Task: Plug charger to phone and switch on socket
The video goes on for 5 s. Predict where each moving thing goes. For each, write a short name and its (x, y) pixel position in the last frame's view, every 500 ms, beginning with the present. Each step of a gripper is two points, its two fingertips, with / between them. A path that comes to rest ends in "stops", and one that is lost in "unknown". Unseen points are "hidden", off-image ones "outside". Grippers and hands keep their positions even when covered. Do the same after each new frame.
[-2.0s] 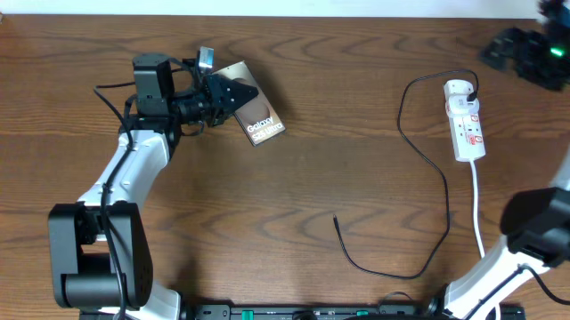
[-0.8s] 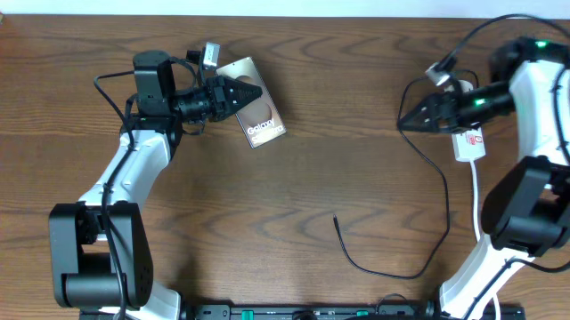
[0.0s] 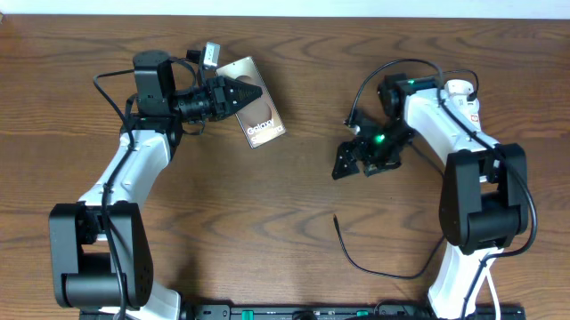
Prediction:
Galaxy smartphone: (251, 102) (251, 103) (250, 104) (250, 104) (250, 104) (250, 104) (248, 103) (241, 102) (235, 100) (227, 90) (220, 87)
black charging cable: (444, 182) (444, 182) (444, 182) (444, 182) (444, 182) (444, 182) (444, 182) (442, 182) (441, 181) (420, 179) (406, 177)
robot's left gripper: (260, 90)/(261, 90) (259, 93)/(260, 92) (259, 93)/(260, 92) (259, 92)/(260, 92) (259, 93)/(260, 92) (259, 93)/(260, 92) (259, 93)/(260, 92) (259, 93)/(260, 92) (248, 89)/(249, 89) (234, 80)/(234, 80) (233, 72)/(233, 71)
robot's right gripper: (335, 177)/(365, 175) (340, 194)/(375, 189) (326, 223)/(363, 215) (329, 225)/(356, 221) (333, 227)/(355, 225) (330, 232)/(350, 229) (337, 232)/(343, 232) (341, 232)/(341, 232) (330, 220)/(330, 220) (279, 196)/(279, 196) (275, 173)/(275, 173)

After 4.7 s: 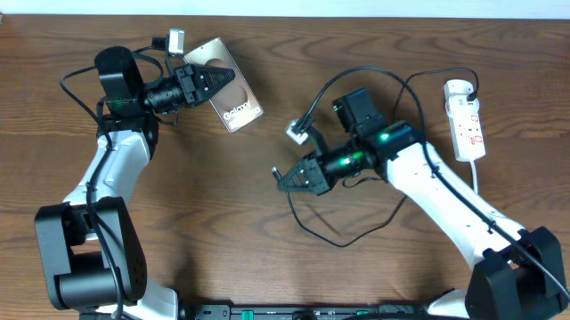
Galaxy smartphone: (224, 85) (217, 87) (211, 89) (208, 91) (208, 90) (210, 90) (215, 90) stops
black charging cable: (410, 178) (403, 176) (396, 175) (392, 174) stops
robot's left gripper: (233, 73)/(233, 72) (232, 72)/(232, 72) (217, 78)/(218, 78) (218, 80)/(218, 79) (219, 79)/(219, 79) (219, 79)/(219, 79) (225, 78)/(226, 78) stops
robot's right gripper: (280, 186)/(280, 186) (269, 169)/(269, 169) (253, 164)/(253, 164) (251, 164)/(251, 164) (248, 160)/(248, 160) (246, 155)/(246, 155) (242, 155)/(242, 155) stops

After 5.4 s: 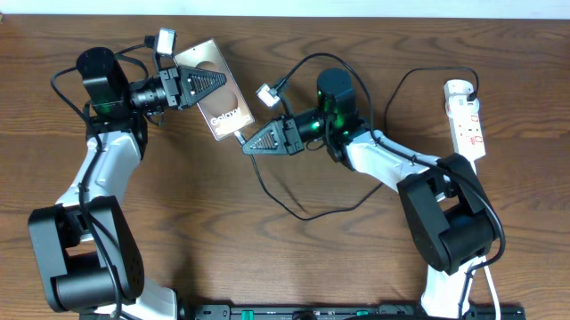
Galaxy smartphone: (214, 89) (212, 89) (211, 85) (215, 80) (215, 78) (213, 74) (210, 67) (208, 61) (206, 57) (204, 54) (203, 51)
robot's left gripper: (225, 78)/(225, 78) (224, 78)/(224, 78) (223, 73)/(223, 73) (228, 68)/(228, 68) (228, 66)/(228, 66) (225, 61)/(225, 60) (222, 54)/(222, 53) (218, 46)/(218, 46) (216, 42)/(216, 42) (214, 40)/(214, 39) (211, 37)/(212, 37)
robot's right gripper: (244, 148)/(244, 148) (248, 142)/(248, 142) (246, 138)/(246, 138) (242, 135)/(242, 135) (241, 133)/(241, 133) (241, 128)/(241, 128) (241, 120)/(241, 120) (242, 113)/(242, 113) (241, 109)/(241, 109) (244, 103)/(244, 103) (245, 99)/(245, 99)

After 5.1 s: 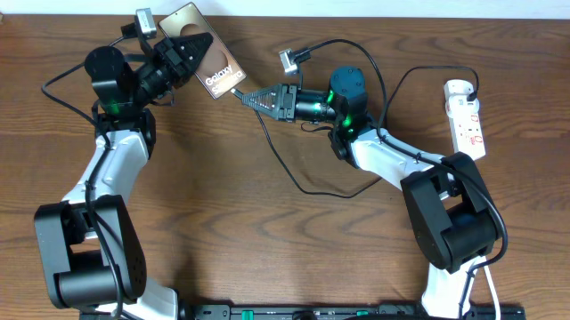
Galaxy smartphone: (202, 51) (201, 47) (193, 48) (184, 48) (176, 49) (178, 49) (182, 50) (185, 49) stops
black charging cable: (385, 165) (382, 164) (381, 164) (380, 164) (377, 163) (372, 163) stops
robot's left gripper: (211, 36)/(211, 36) (210, 32)/(210, 32) (225, 37)/(226, 37) (186, 34)/(186, 33) (182, 34)/(183, 33) (183, 34)/(183, 33) (192, 35)/(192, 34) stops
robot's right gripper: (245, 98)/(245, 98) (242, 96)/(242, 96) (242, 92)/(242, 92) (242, 92)/(242, 92) (237, 91)/(237, 91) (232, 93)/(232, 93) stops

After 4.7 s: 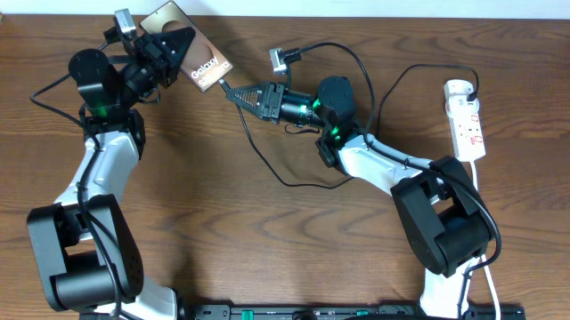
Galaxy smartphone: (186, 47) (186, 47) (186, 46) (186, 45) (188, 47) (191, 50) (195, 55) (195, 86) (196, 129) (203, 159) (208, 172)
black charging cable: (370, 163) (369, 163) (368, 163) (366, 163) (366, 163) (367, 164) (367, 165) (370, 169) (374, 176) (379, 184) (385, 188)
robot's left gripper: (193, 31)/(193, 30) (193, 31)/(193, 30) (193, 31)/(193, 30) (195, 26)/(195, 26) (198, 31)/(198, 31) (202, 36)/(202, 36) (211, 44)/(211, 44) (193, 69)/(193, 68) (204, 125)/(204, 124) (204, 158)/(205, 157) (199, 169)/(207, 164)
robot's right gripper: (229, 94)/(229, 94) (229, 94)/(229, 94) (226, 96)/(226, 96) (225, 98)/(225, 98) (225, 103)/(225, 103) (226, 105)/(226, 105) (232, 87)/(238, 94) (239, 88)/(246, 98) (253, 115)/(269, 124) (259, 136)/(280, 140) (259, 136)/(280, 139)

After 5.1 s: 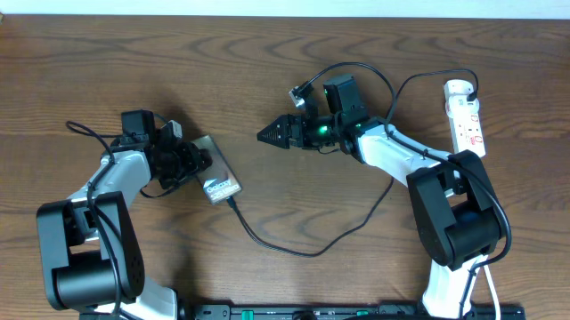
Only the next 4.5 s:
robot's left gripper: (197, 170)/(209, 163) (193, 172)/(215, 159) (184, 149)/(212, 136) stops
robot's right gripper: (259, 136)/(280, 139) (260, 137)/(281, 140) (300, 129)/(335, 134) (453, 71)/(495, 91) (477, 99)/(510, 113) (472, 102)/(505, 115) (448, 105)/(479, 116) (451, 106)/(485, 116) (444, 108)/(477, 118) (444, 105)/(476, 115)

